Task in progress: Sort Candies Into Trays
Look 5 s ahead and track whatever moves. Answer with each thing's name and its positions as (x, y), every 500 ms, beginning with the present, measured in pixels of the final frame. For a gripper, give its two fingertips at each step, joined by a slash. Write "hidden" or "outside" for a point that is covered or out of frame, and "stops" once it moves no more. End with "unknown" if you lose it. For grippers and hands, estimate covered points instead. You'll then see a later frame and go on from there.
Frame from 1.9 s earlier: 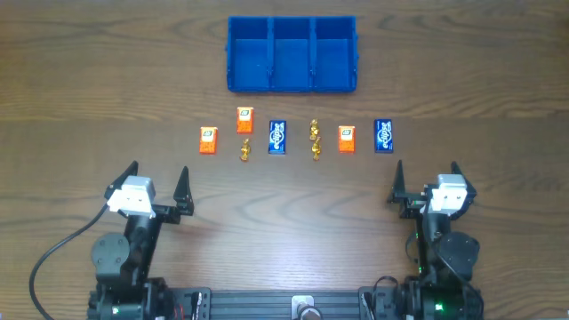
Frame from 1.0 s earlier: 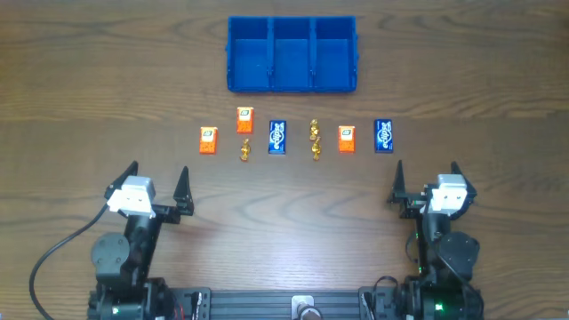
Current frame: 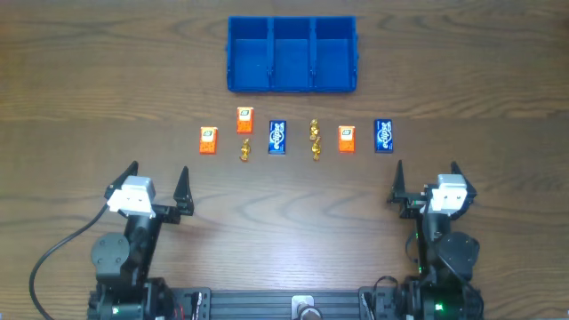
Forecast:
robot's left gripper: (144, 157)/(192, 166) (144, 157)/(192, 166) (145, 141)/(194, 152) (176, 104)/(219, 108) (193, 133)/(231, 135) (194, 136)/(230, 138) (209, 133)/(224, 134) (210, 131)/(223, 131) (234, 3)/(250, 2) (247, 44)/(260, 44) (234, 42)/(275, 42)

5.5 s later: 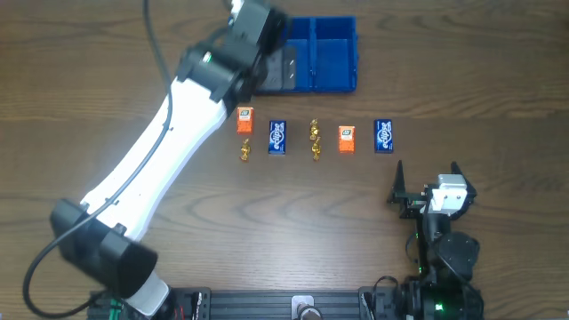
orange Tic Tac box: (244, 120) hidden hidden (246, 122) (247, 123) (248, 116) (249, 98) (249, 80) (250, 73) stops
robot's left gripper: (246, 57)/(294, 59) (231, 113)/(271, 113) (235, 116)/(272, 115) (234, 115)/(268, 116) (248, 114)/(258, 114) (257, 77)/(270, 78) (243, 27)/(257, 27) (244, 42)/(258, 42) (235, 40)/(275, 39) (346, 101)/(390, 107) (339, 134)/(377, 135)

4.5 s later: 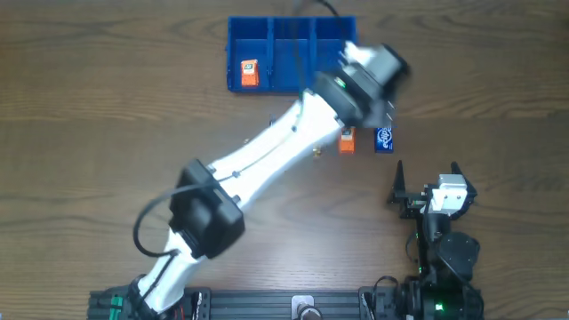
orange Tic Tac box: (347, 140) (347, 140) hidden hidden hidden hidden hidden hidden hidden (248, 70) (248, 70)
robot's left gripper: (346, 101)/(390, 107) (339, 134)/(377, 135) (337, 135)/(371, 136) (349, 137)/(360, 137) (336, 88)/(349, 88) (239, 32)/(253, 31) (251, 50)/(265, 50) (248, 46)/(262, 46) (234, 44)/(274, 43) outside (89, 86)/(155, 87)

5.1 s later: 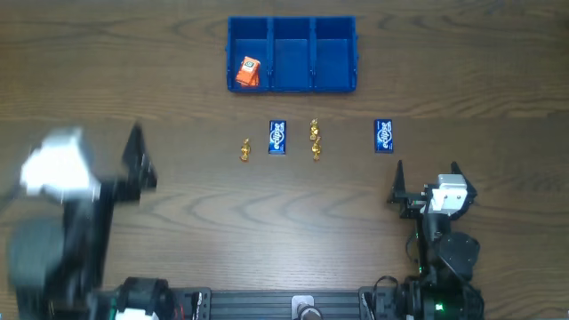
blue Eclipse pack: (383, 136) (383, 136) (383, 136) (383, 136) (383, 136) (383, 136) (383, 136) (383, 136) (383, 136) (377, 127) (365, 88)
robot's left gripper: (81, 116)/(146, 118) (130, 149)/(183, 159) (146, 157)/(193, 166) stops
robot's right gripper: (404, 159)/(453, 161) (404, 159)/(453, 161) (404, 159)/(453, 161) (404, 159)/(453, 161) (401, 158)/(449, 160) (413, 94)/(467, 97) (362, 127)/(402, 127) (363, 132)/(401, 133) (369, 130)/(395, 131) (376, 131)/(388, 132) (338, 34)/(353, 33)

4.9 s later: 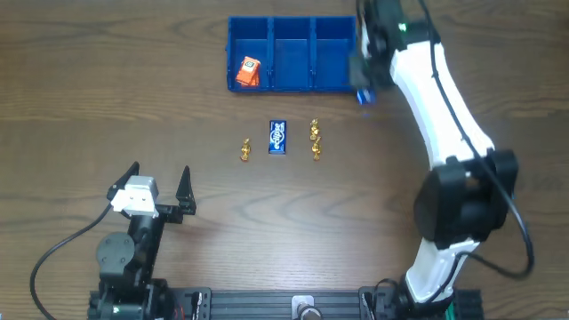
blue Eclipse pack: (365, 88) hidden (295, 66) (296, 68) (296, 69) hidden (296, 69) stops
blue Eclipse pack: (277, 137) (277, 137) (277, 137) (277, 137) (277, 137) (277, 137) (277, 137) (276, 138) (280, 140) hidden (288, 61)
robot's right gripper: (354, 64)/(368, 64) outside (287, 37)/(301, 38) (284, 38)/(302, 39) (275, 45)/(316, 47) (255, 105)/(299, 99) (261, 138)/(299, 136) (272, 136)/(283, 136) (276, 135)/(288, 135) outside (289, 41)/(302, 41)

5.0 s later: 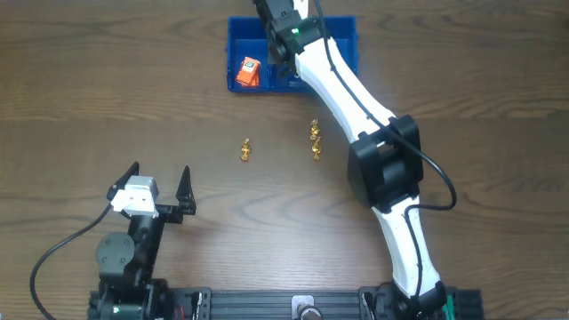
robot's right gripper: (289, 41)/(302, 41) (275, 38)/(316, 39) (279, 52)/(321, 50) (235, 121)/(277, 118) (234, 146)/(273, 145) (227, 148)/(266, 146) (229, 143)/(268, 142) (239, 144)/(259, 144) (246, 144)/(251, 144) (307, 53)/(313, 54) (342, 18)/(347, 19)

